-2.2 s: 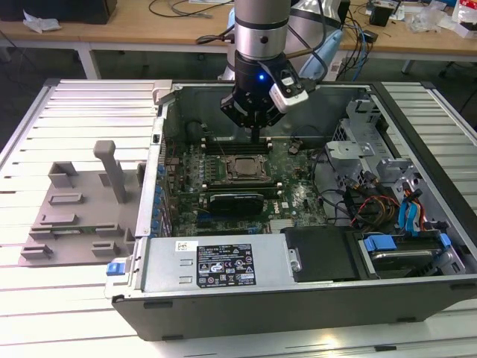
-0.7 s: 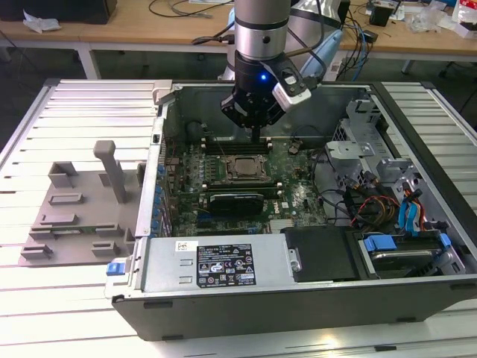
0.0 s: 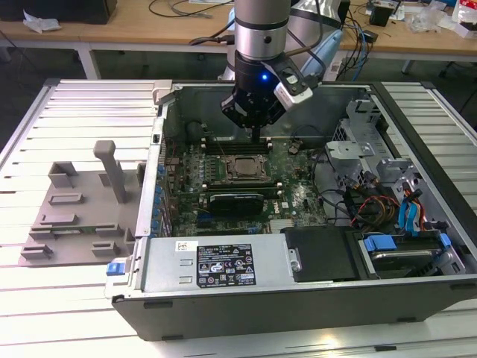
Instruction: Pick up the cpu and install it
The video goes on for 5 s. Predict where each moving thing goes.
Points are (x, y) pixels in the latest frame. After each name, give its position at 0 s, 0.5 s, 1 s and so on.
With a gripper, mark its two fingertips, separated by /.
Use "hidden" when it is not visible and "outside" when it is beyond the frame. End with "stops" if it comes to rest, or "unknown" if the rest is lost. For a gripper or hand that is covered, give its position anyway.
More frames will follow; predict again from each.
gripper: (254, 140)/(254, 140) (254, 140)/(254, 140) (249, 140)/(248, 141) (241, 141)/(240, 141) (237, 141)/(236, 141) (232, 141)/(232, 141) (227, 141)/(227, 141) (224, 141)/(224, 141) (222, 141)/(222, 141) (218, 141)/(217, 141) (212, 139)/(212, 139)

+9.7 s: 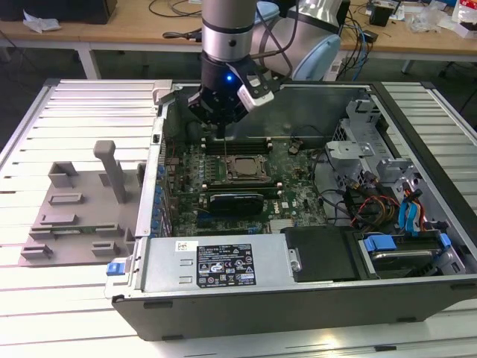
metal CPU socket lever: (225, 144) (229, 145) (233, 146) (236, 148) (240, 149) (241, 149) (242, 150) (243, 152) (244, 154) stops
gripper: (221, 137)/(220, 137) (225, 137)/(224, 137) (227, 138)/(227, 138) (227, 141)/(227, 141) (232, 145)/(232, 145) (236, 147)/(236, 147) (239, 149)/(239, 149) (245, 151)/(244, 151) (248, 153)/(248, 153) stops

